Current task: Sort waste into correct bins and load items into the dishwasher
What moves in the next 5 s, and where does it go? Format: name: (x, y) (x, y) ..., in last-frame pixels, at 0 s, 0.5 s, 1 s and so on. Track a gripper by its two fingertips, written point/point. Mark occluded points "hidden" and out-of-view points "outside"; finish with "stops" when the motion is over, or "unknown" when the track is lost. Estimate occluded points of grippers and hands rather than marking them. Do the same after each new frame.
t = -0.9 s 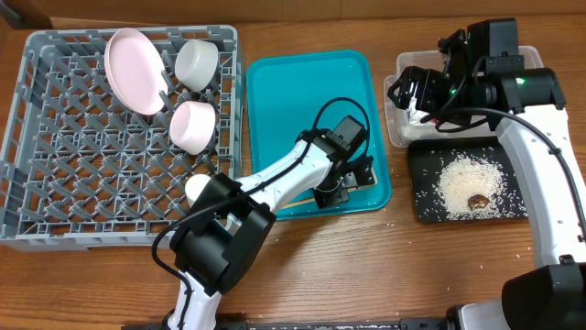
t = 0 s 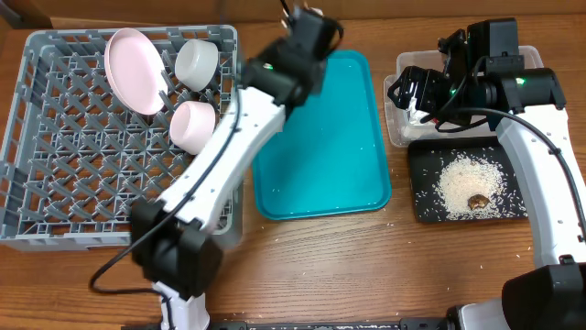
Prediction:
wooden chopstick: hidden (222, 73) (224, 101) (220, 98) stops
robot's left gripper: (290, 58)/(290, 59) (220, 53)/(220, 53) (212, 71)/(250, 74) (173, 14)/(232, 18) (179, 20)/(236, 23) (179, 20)/(236, 23) (180, 20)/(237, 24) (180, 20)/(237, 24) (180, 20)/(237, 24) (179, 20)/(236, 24) (144, 16)/(206, 15)
robot's right gripper: (389, 94)/(429, 105) (389, 94)/(429, 105) (389, 94)/(429, 105) (389, 94)/(429, 105) (398, 86)/(441, 96) (436, 88)/(488, 92) (431, 173)/(479, 173) (428, 186)/(474, 184) stops

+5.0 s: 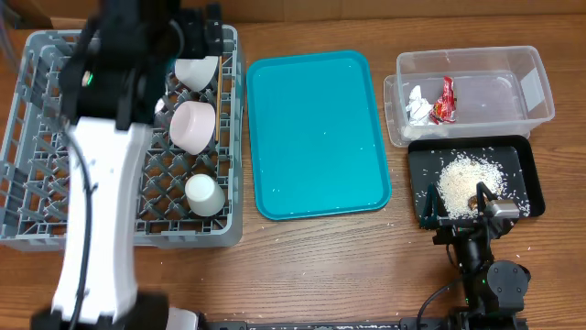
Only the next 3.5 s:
robot's left gripper: (144, 16)/(206, 15) (128, 121)/(186, 117) (145, 187)/(198, 184) (152, 196)/(203, 194) stops

